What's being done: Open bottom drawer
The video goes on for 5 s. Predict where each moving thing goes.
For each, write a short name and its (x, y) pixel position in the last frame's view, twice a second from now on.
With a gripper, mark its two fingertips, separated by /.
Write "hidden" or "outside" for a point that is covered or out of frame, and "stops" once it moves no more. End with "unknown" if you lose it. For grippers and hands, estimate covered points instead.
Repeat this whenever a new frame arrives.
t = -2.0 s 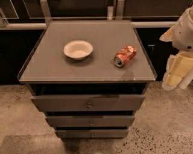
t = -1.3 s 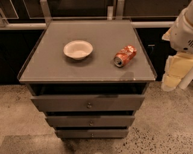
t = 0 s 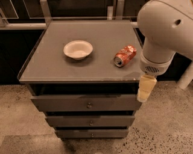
robot gripper with yellow fingers: (141, 100)/(142, 84) (143, 108)/(145, 90) (141, 121)/(144, 103) (137, 138)/(141, 121) (127, 146)/(132, 129) (110, 152)/(116, 138) (101, 153)/(108, 143) (98, 153)/(106, 144) (99, 153)/(107, 145) (101, 153)/(109, 146) (102, 153)/(110, 147)

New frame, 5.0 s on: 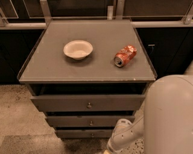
robot gripper with yellow fingers: (102, 153)/(110, 147) (98, 153)/(109, 146) (88, 152)/(102, 143) (88, 150)/(103, 142) (96, 148)/(112, 139) (105, 147)/(121, 138) (107, 147)/(126, 140) (106, 146)/(124, 136) (106, 143)/(124, 133) (108, 140)/(124, 129) (109, 139)/(125, 128)

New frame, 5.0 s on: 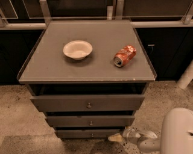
gray drawer with metal knob: (92, 133) (92, 133) (92, 133) (92, 133) (92, 134) (92, 134) (92, 135) (91, 136) (91, 138) stops
robot gripper with yellow fingers: (109, 139)/(125, 128) (108, 137)/(124, 128) (108, 136)/(124, 128) (108, 136)/(124, 128) (108, 139)/(124, 128) (107, 141)/(124, 129) (107, 143)/(124, 130) (106, 145)/(123, 131) (106, 146)/(123, 131) (107, 146)/(123, 131) (107, 148)/(123, 134)

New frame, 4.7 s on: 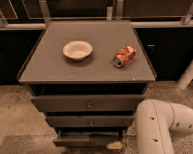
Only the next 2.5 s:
gray drawer with metal knob: (91, 138) (91, 140) (91, 141) (91, 143) (91, 144) (91, 145)
robot gripper with yellow fingers: (107, 146)/(123, 131) (107, 149)/(123, 136) (106, 151)/(123, 139) (106, 153)/(123, 143) (108, 153)/(123, 148) (109, 153)/(124, 151)

